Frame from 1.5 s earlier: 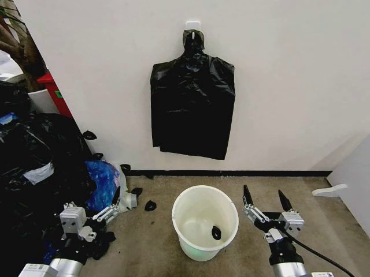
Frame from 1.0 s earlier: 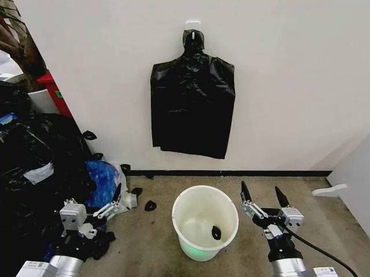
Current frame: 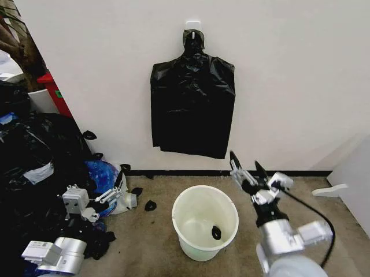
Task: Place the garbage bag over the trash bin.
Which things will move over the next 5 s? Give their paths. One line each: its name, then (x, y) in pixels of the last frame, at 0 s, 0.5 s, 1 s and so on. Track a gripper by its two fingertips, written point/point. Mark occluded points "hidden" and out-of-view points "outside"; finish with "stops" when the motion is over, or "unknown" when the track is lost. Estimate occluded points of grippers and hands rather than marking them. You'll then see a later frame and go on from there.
robot's left gripper: (89, 170)/(120, 171) (89, 163)/(119, 165) (85, 165)/(115, 166) (79, 163)/(111, 163) (77, 163)/(110, 163) (78, 164)/(111, 165) (77, 164)/(110, 165) (76, 164)/(110, 164) stops
robot's right gripper: (252, 158)/(232, 151) (204, 121)/(202, 104) (196, 78)/(195, 53) (203, 76)/(200, 52) (198, 74)/(194, 49) (196, 66)/(191, 41) (193, 64)/(189, 45) (190, 60)/(190, 55) (184, 69)/(184, 69) (175, 109)/(175, 109) (182, 153)/(182, 153)

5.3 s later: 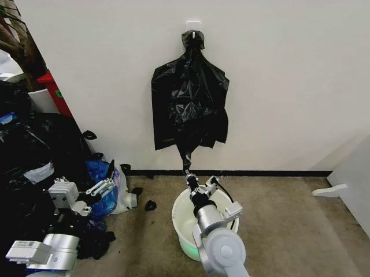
robot's left gripper: (77, 161)/(111, 162) (77, 161)/(111, 162) (94, 150)/(125, 155) (108, 125)/(137, 135) (119, 99)/(146, 108) (148, 82)/(173, 92) (163, 87)/(187, 96) (160, 91)/(182, 99) (168, 93)/(176, 96) (171, 90)/(171, 90) (169, 89)/(170, 89)
robot's right gripper: (184, 166)/(184, 166) (189, 142)/(189, 142) (182, 131)/(182, 131) (179, 133)/(179, 133) (167, 134)/(167, 134) (177, 133)/(177, 133) (182, 133)/(182, 133) (177, 135)/(177, 135) (178, 136)/(177, 136) (181, 135)/(181, 135) (186, 136)/(179, 130)

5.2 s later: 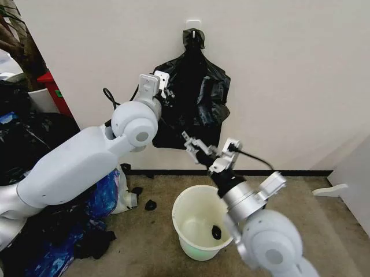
robot's right gripper: (193, 133)/(181, 127) (213, 98)/(186, 101) (216, 94)/(188, 99) (214, 90)/(199, 94) (215, 95)/(215, 96) (218, 101)/(218, 101) (217, 99)/(208, 100) (218, 101)/(194, 104) (224, 99)/(197, 104) (223, 95)/(200, 101) (218, 99)/(211, 101)

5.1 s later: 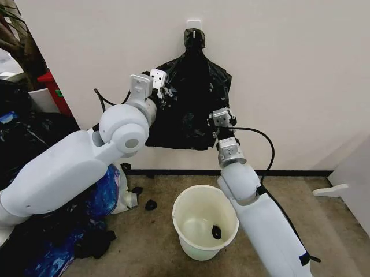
black plastic garbage bag: (187, 102) (186, 104) (183, 132) (197, 137) (209, 146) (222, 155) (224, 167) (215, 178) (230, 173) (233, 184) (230, 195)
robot's left gripper: (168, 85)/(168, 85) (165, 83)/(166, 83) (156, 118)/(156, 118) (165, 112)/(165, 112) (185, 119)/(185, 119) (196, 123)/(196, 123) (198, 141)/(198, 141) (193, 148)/(193, 148) (208, 140)/(208, 140) (232, 155)/(232, 155) (208, 163)/(209, 163)
robot's right gripper: (219, 100)/(215, 101) (222, 100)/(221, 100) (221, 129)/(221, 129) (225, 106)/(225, 106) (250, 107)/(250, 107) (261, 97)/(261, 97) (250, 122)/(250, 122) (242, 142)/(242, 142) (263, 135)/(263, 135) (263, 153)/(263, 153) (249, 165)/(249, 165)

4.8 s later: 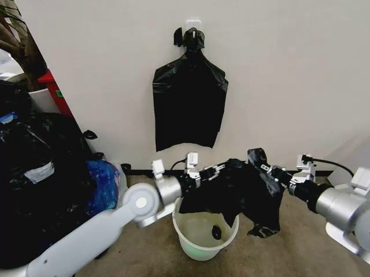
black plastic garbage bag: (237, 192) (219, 199) (217, 204) (215, 206) (211, 211) (208, 222) (207, 232) (204, 228) stops
robot's left gripper: (228, 163)/(228, 163) (194, 173)/(194, 173) (187, 185)/(188, 185) (178, 186)/(178, 186) (164, 184)/(164, 184) (167, 205)/(167, 205) (169, 221)/(169, 221) (164, 214)/(164, 214) (162, 211)/(162, 211) (163, 214)/(163, 214) (168, 211)/(168, 211)
robot's right gripper: (256, 162)/(256, 162) (236, 177)/(236, 177) (235, 182)/(235, 182) (242, 186)/(242, 186) (242, 187)/(242, 187) (243, 209)/(243, 208) (246, 227)/(246, 227) (245, 221)/(245, 221) (244, 223)/(244, 223) (244, 228)/(244, 228) (244, 223)/(244, 223)

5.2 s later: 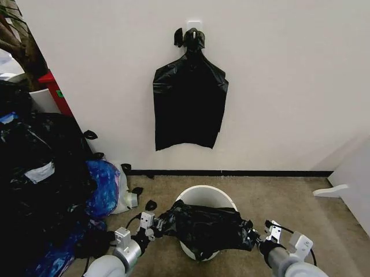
black plastic garbage bag: (205, 228) (205, 228) (205, 228) (206, 229) (206, 228) (205, 225) (203, 222) (201, 219) (201, 219) (205, 223) (206, 225)
robot's left gripper: (168, 212)/(168, 212) (167, 214)/(167, 214) (167, 217)/(167, 217) (168, 212)/(168, 212) (167, 222)/(167, 222) (167, 219)/(167, 219) (164, 211)/(164, 211) (161, 215)/(161, 215) (159, 217)/(159, 217) (159, 209)/(166, 213) (152, 209)/(169, 219)
robot's right gripper: (245, 225)/(245, 225) (245, 227)/(245, 227) (242, 226)/(242, 226) (246, 225)/(246, 225) (246, 238)/(246, 238) (243, 225)/(243, 225) (243, 219)/(243, 219) (240, 216)/(240, 216) (240, 216)/(240, 216) (250, 223)/(241, 220) (260, 229)/(241, 223)

